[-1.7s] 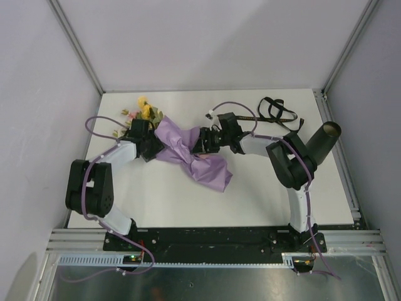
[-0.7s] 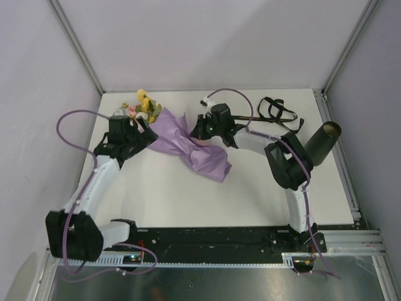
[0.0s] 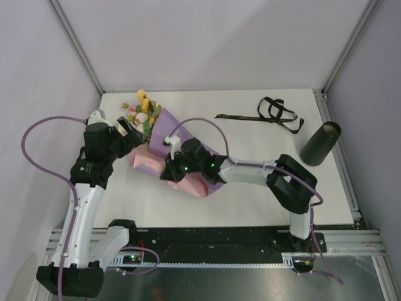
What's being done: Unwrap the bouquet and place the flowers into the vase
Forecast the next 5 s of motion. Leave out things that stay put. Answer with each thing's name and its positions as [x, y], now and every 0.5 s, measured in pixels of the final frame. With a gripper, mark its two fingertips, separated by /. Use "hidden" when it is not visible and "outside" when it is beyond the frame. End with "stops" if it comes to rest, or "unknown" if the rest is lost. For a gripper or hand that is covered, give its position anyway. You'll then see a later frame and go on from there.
purple and pink wrapping paper: [177, 159] [178, 159] [179, 163] [177, 164] [174, 164] [171, 165] [169, 166] [164, 169] [164, 169] [174, 161] [174, 161]
yellow flower stem: [160, 124] [160, 124] [160, 124] [161, 123] [167, 122] [176, 122] stops
white flower stem: [158, 139] [158, 139] [158, 139] [158, 138] [162, 137] [168, 136] stops
white and pink rose stem: [151, 139] [151, 139] [151, 139] [151, 137] [156, 136] [162, 134] stops
robot's left gripper: [122, 146]/[141, 134] [129, 169]/[146, 157] [137, 181]/[148, 171] [138, 173]/[138, 173] [126, 164]/[127, 163] [102, 166]/[116, 154] [143, 170]/[158, 159] [141, 184]/[154, 172] [134, 182]/[146, 169] [132, 182]/[144, 168] [125, 164]/[139, 151]
robot's right gripper: [161, 178]/[161, 178] [165, 183]/[172, 178] [187, 156]/[198, 150] [185, 146]/[193, 143] [201, 144]/[201, 144] [203, 144]/[203, 144] [197, 146]/[204, 148] [177, 159]/[194, 147] [196, 144]/[212, 135] [227, 145]/[244, 145] [223, 135]/[243, 136]

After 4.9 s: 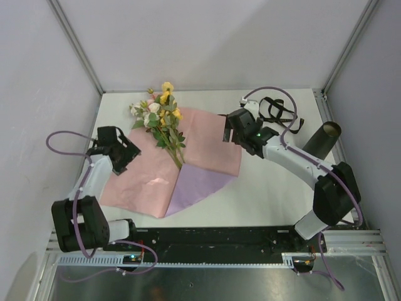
purple and pink wrapping paper: [174, 161] [174, 161] [174, 161] [174, 161] [179, 164] [181, 165] stops
robot's left gripper: [126, 168]/[139, 154] [133, 169]/[147, 156] [135, 179]/[149, 165] [135, 178]/[148, 164] [135, 178]/[148, 164] [135, 174]/[148, 160] [134, 163]/[148, 152] [139, 162]/[153, 152] [137, 164]/[154, 154] [133, 167]/[150, 156] [129, 168]/[146, 157]
robot's right gripper: [229, 135]/[248, 137] [188, 156]/[200, 152] [183, 166]/[191, 162] [189, 179]/[195, 174] [207, 218]/[215, 208] [216, 207]/[225, 197] [200, 192]/[205, 190] [208, 208]/[212, 206] [206, 197]/[211, 195] [182, 155]/[188, 154] [171, 156]/[177, 155]

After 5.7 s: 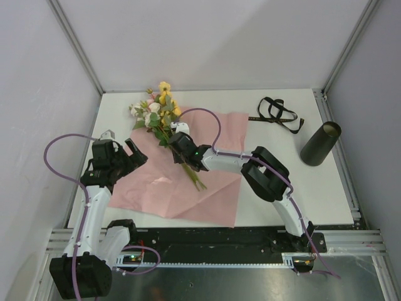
yellow flower stem: [174, 123] [174, 123] [174, 123] [174, 123] [174, 108] [189, 78] [273, 47] [345, 49] [360, 57] [354, 63] [353, 74]
robot's right gripper: [176, 155]/[181, 154] [178, 154]/[183, 152] [178, 151]/[182, 150] [178, 153]/[180, 153] [180, 149]/[180, 149] [192, 124]/[192, 124] [266, 86]/[266, 86] [333, 82]/[333, 82] [341, 91]/[341, 91] [335, 100]/[335, 100] [334, 112]/[338, 113]

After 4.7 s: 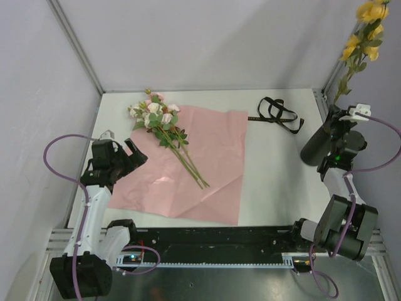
yellow flower stem: [352, 65] [353, 78] [355, 91] [356, 102] stops
pale pink flower stem: [179, 139] [179, 139] [179, 139] [179, 139] [179, 139] [179, 139] [179, 139] [179, 138] [184, 126] [217, 89] [270, 64]
robot's left gripper: [128, 169]/[146, 157] [128, 169]/[145, 157] [129, 169]/[146, 157] [133, 168]/[149, 157] [137, 169]/[154, 159] stops
robot's right gripper: [334, 104]/[334, 104] [335, 111]/[344, 113] [313, 114]/[320, 117] [228, 139]/[233, 139] [191, 145]/[196, 145] [183, 152]/[188, 151] [186, 153]/[190, 153] [187, 152]/[188, 152] [186, 139]/[186, 139] [214, 107]/[214, 107] [268, 87]/[268, 87]

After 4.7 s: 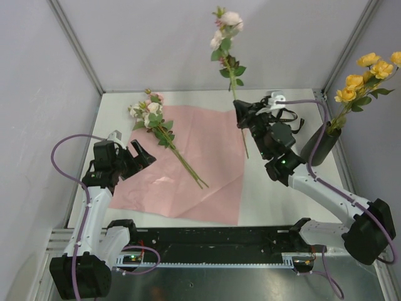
pale pink flower stem: [232, 72] [302, 57] [348, 50] [347, 54] [344, 57] [348, 64] [350, 83] [346, 107] stops
robot's right gripper: [236, 100]/[236, 100] [302, 76]/[302, 76] [346, 75]/[346, 75] [342, 79]/[342, 79] [340, 79]/[340, 79] [339, 91]/[339, 91] [341, 103]/[343, 103] [344, 106]/[357, 109] [309, 103]/[319, 105] [219, 137]/[228, 136] [179, 144]/[185, 143]

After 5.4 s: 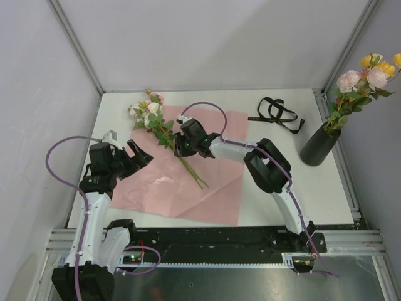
white flower stem: [168, 137] [168, 137] [167, 136] [167, 134] [171, 124] [172, 132] [169, 139] [172, 142] [189, 137] [260, 109] [331, 80]
robot's left gripper: [135, 167]/[151, 157] [135, 167]/[151, 157] [135, 167]/[151, 157] [135, 167]/[151, 157] [135, 167]/[151, 157] [144, 156]/[158, 148] [164, 140]/[169, 135] [173, 139]/[173, 139] [173, 145]/[182, 141] [164, 150]/[179, 151] [152, 155]/[170, 155]
robot's right gripper: [176, 154]/[181, 153] [177, 155]/[180, 154] [178, 152]/[178, 152] [176, 148]/[176, 148] [181, 129]/[181, 129] [186, 138]/[186, 138] [181, 156]/[181, 156] [176, 166]/[179, 164] [179, 160]/[179, 160] [251, 91]/[251, 91] [355, 68]/[355, 68]

